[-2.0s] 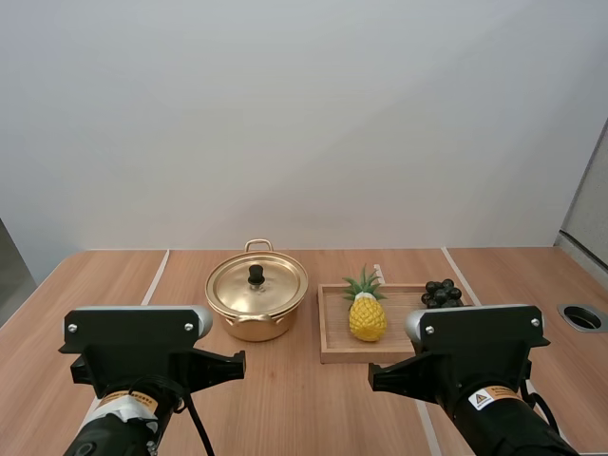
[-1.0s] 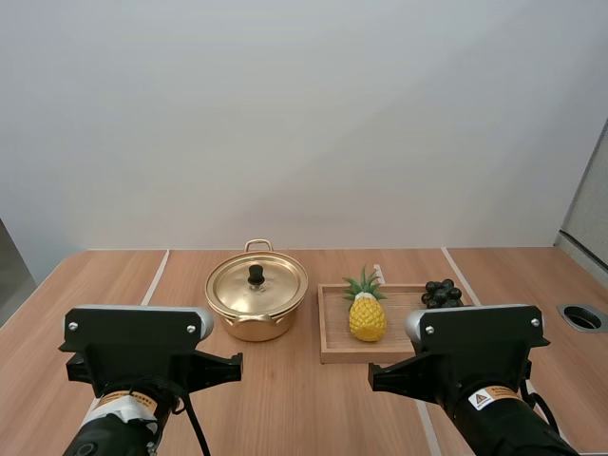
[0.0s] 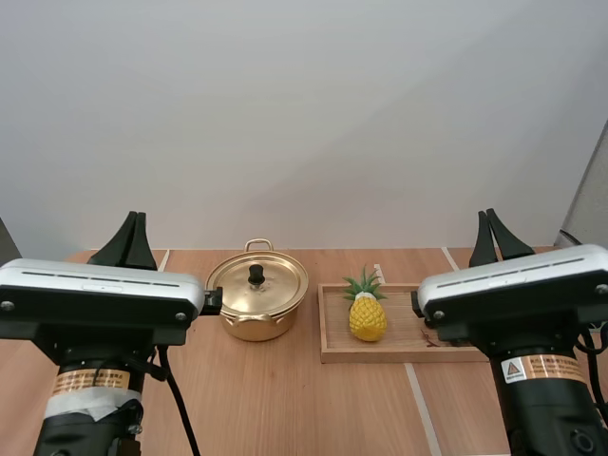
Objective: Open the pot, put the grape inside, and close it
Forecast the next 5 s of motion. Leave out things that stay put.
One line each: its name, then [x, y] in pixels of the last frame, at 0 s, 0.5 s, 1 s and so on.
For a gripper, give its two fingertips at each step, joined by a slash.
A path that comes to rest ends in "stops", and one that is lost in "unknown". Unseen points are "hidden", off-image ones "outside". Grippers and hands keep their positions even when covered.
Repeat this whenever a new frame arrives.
robot's left gripper: [136, 221]/[136, 221] [97, 87]/[97, 87] outside [185, 100]/[185, 100] [221, 123]/[221, 123] [208, 126]/[230, 127] [193, 124]/[246, 128] [211, 188]/[258, 195] [210, 208]/[252, 222] [221, 235]/[259, 246] [239, 253]/[275, 261]
robot's right gripper: [490, 220]/[490, 220] [509, 95]/[509, 95] [540, 88]/[540, 88] [509, 148]/[509, 148] [511, 185]/[511, 185] [510, 216]/[510, 216] [501, 216]/[567, 204] [500, 216]/[566, 205] [490, 217]/[555, 209] stops

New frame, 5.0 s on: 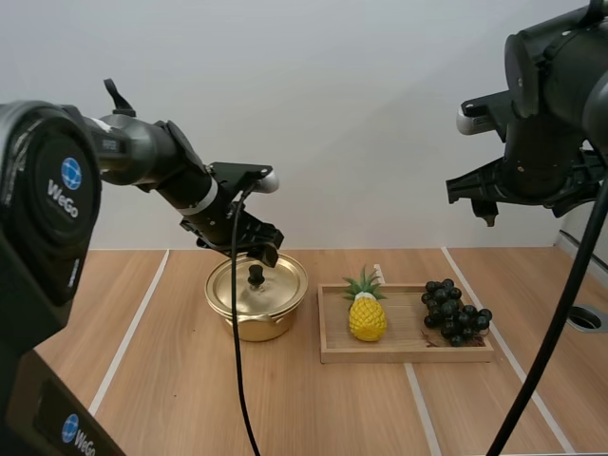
robot's left gripper: [239, 253]/[275, 261] [242, 252]/[277, 265] [241, 265]/[276, 277] [251, 270]/[265, 274] [250, 244]/[265, 247] [232, 147]/[249, 152] [180, 15]/[204, 25] outside outside outside outside
robot's right gripper: [489, 217]/[554, 209] [489, 217]/[554, 209] [489, 217]/[554, 209] [488, 218]/[553, 210] [487, 218]/[552, 210] [480, 218]/[544, 212] [480, 218]/[544, 212] [480, 217]/[543, 212] [463, 211]/[524, 209] [444, 240]/[499, 240] [433, 279]/[484, 279]

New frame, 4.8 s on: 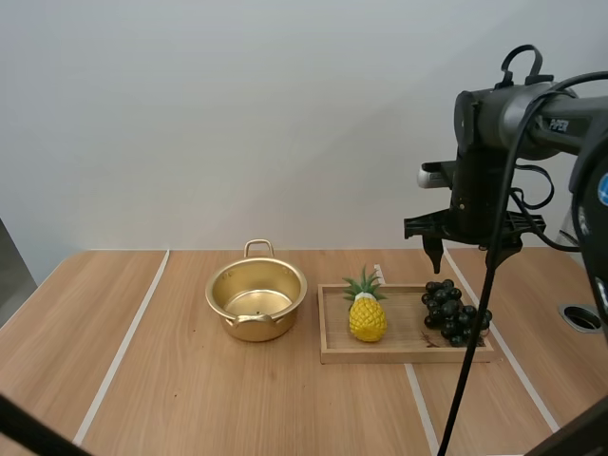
bunch of dark grapes: [454, 313] [454, 313] [454, 313] [456, 314] [461, 316] [467, 271] [465, 206] [407, 172] [320, 189] [274, 221] [264, 252]
robot's right gripper: [436, 267]/[488, 267] [437, 289]/[486, 286] [430, 298]/[475, 295] [430, 316]/[474, 311] [440, 317]/[466, 315] [450, 273]/[477, 271] [448, 179]/[475, 174] [402, 147]/[427, 141] [289, 187]/[311, 178] [257, 206]/[275, 195] [255, 243]/[272, 234]

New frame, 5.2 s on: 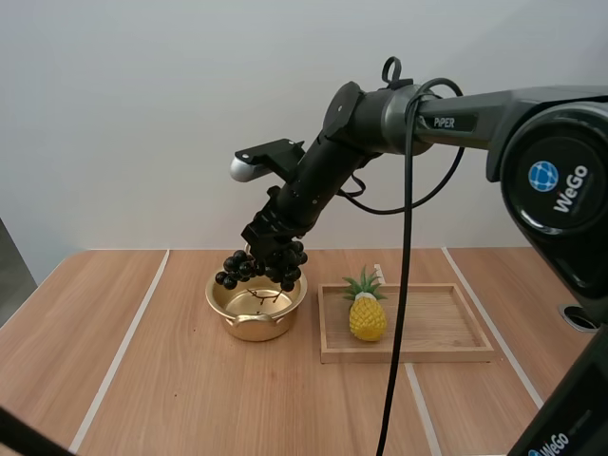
bunch of dark grapes: [263, 265] [257, 287] [255, 298] stops
robot's right gripper: [255, 255]/[271, 246] [249, 274]/[264, 266] [246, 295]/[260, 287] [244, 304]/[259, 297] [236, 304]/[261, 293] [229, 282]/[259, 270] [235, 182]/[270, 170] [322, 102]/[364, 94] [373, 42]/[424, 34] outside [433, 25]/[433, 25]

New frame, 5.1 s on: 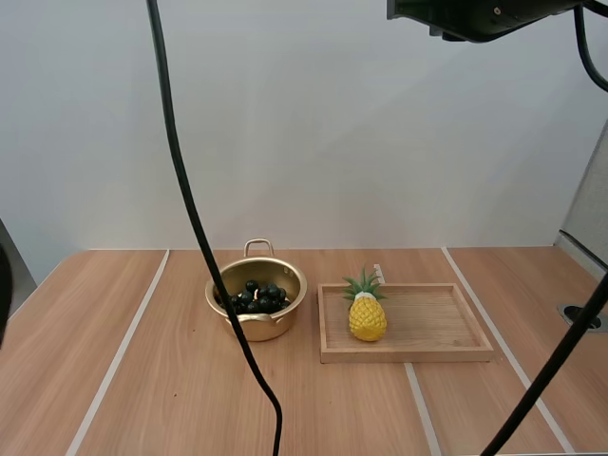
gold pot lid with black knob: hidden [213, 34] [226, 162] [232, 218] [237, 252] [245, 272] [251, 276] [254, 280] stops
robot's left gripper: outside [201, 13]/[224, 18] [218, 142]/[236, 146] [225, 206]/[242, 211] [231, 231]/[247, 235] [239, 256]/[254, 260] [247, 257]/[262, 260] [248, 264]/[263, 267] [249, 272]/[263, 276] stops
robot's right gripper: [437, 23]/[437, 23] [449, 2]/[449, 2] [450, 4]/[450, 4] [451, 4]/[451, 4] [451, 4]/[451, 4] [451, 4]/[451, 4] [451, 4]/[451, 4] [449, 9]/[449, 9] stops

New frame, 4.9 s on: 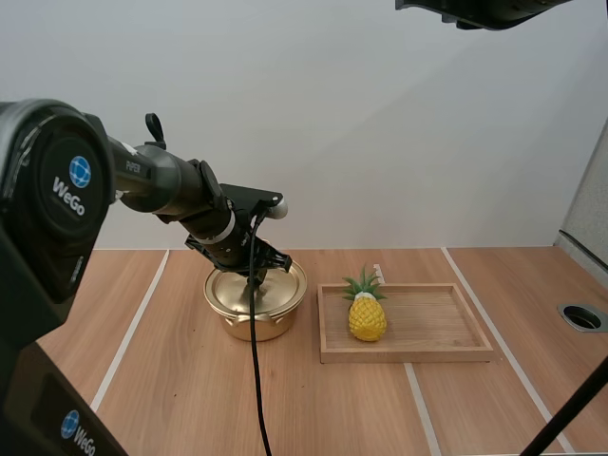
robot's left gripper: [246, 275]/[261, 279] [246, 273]/[261, 277] [231, 260]/[269, 271] [225, 264]/[263, 277] [202, 113]/[249, 127] outside outside outside outside outside [71, 75]/[72, 75]
robot's right gripper: [449, 9]/[449, 9] [449, 10]/[449, 10] [447, 17]/[447, 17] [447, 17]/[447, 17] [447, 17]/[447, 17] [447, 17]/[447, 17] [453, 16]/[453, 16] [469, 47]/[469, 47] [457, 76]/[457, 76] [458, 133]/[458, 133] [456, 156]/[456, 156]

